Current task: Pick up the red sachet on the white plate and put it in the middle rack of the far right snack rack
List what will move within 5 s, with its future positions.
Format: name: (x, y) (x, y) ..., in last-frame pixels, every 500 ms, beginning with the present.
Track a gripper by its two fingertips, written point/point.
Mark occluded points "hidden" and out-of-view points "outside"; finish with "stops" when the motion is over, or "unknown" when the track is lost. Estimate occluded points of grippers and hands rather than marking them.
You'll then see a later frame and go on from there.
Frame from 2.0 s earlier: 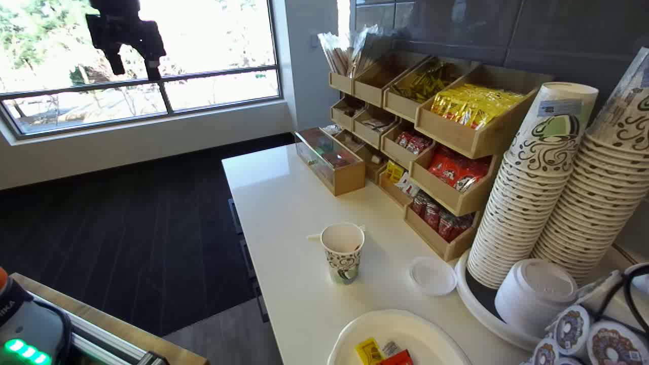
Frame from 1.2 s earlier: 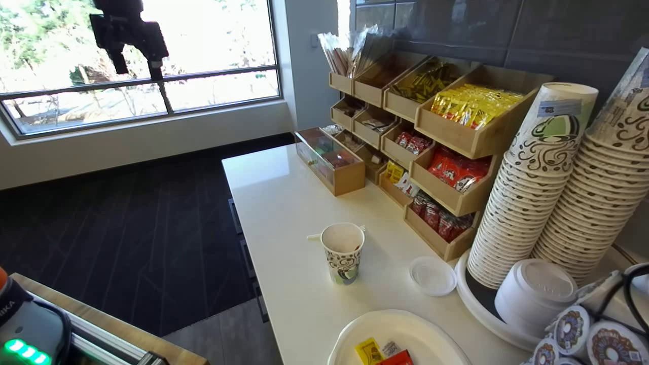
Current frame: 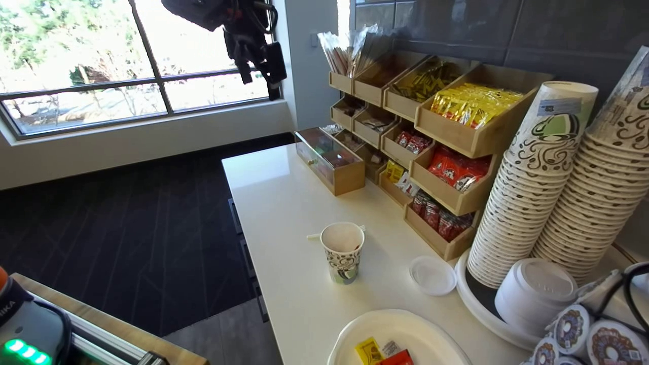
gripper: (276, 100)/(250, 85) (333, 142)/(311, 119) (387, 213)/(363, 183) (390, 237)/(366, 208) (413, 232)/(386, 205) (456, 302)/(426, 265) (423, 346)/(401, 311) (398, 359)/(367, 327) (401, 358)/(367, 323) (400, 354)/(368, 318) (425, 357)/(393, 318)

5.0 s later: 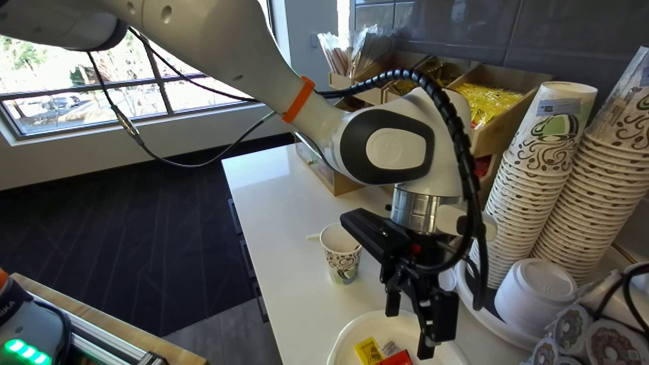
red sachet: (396, 362) (396, 362) (396, 362) (397, 362) (398, 363) (391, 359) (364, 340) (329, 309) (335, 261) (338, 248) (354, 192)
gripper: (425, 357)/(393, 318) outside/(413, 344) outside outside outside outside (351, 354)/(351, 353) (321, 310)/(321, 310) (335, 258)/(334, 258) (337, 243)/(337, 243) (356, 190)/(356, 190)

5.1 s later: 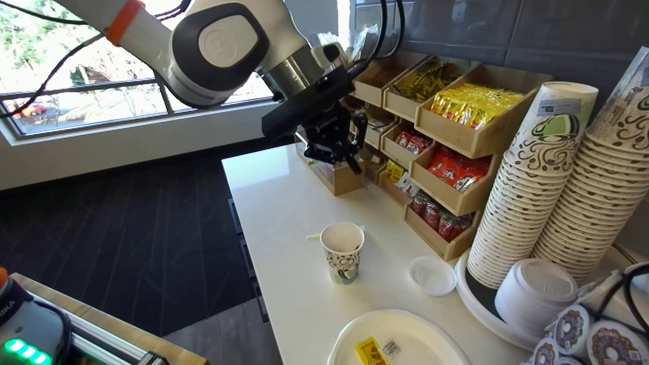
red sachet: (359, 173) (405, 133) (422, 150) (421, 149) (421, 148) (429, 154) (437, 158) (440, 160) (442, 163) stops
gripper: (360, 170)/(360, 171) (404, 126)/(404, 127) (422, 148)/(421, 149) (418, 154)/(417, 154) (419, 146)/(418, 146) (429, 150)/(429, 150) (439, 153)/(438, 154) (443, 156)/(443, 157) (443, 169)/(443, 169) (445, 170)/(440, 176) (445, 161)/(437, 174)

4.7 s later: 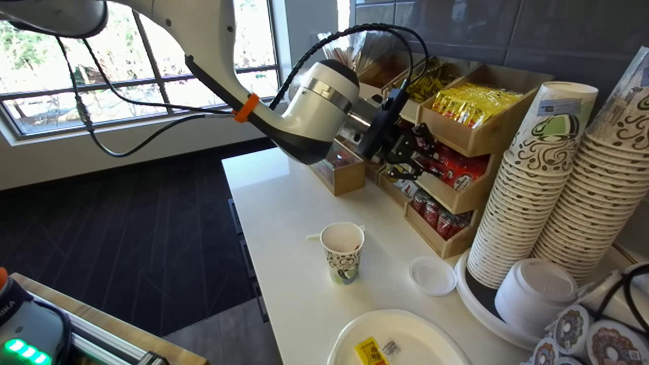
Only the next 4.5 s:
gripper: (445, 167)/(439, 175) (445, 161)/(437, 174) (444, 160)/(439, 167) (444, 158)/(439, 166) (446, 151)/(442, 158) (441, 162)/(437, 168) (389, 218)/(388, 218) (341, 231)/(341, 231) (328, 203)/(328, 203) (346, 126)/(316, 120)

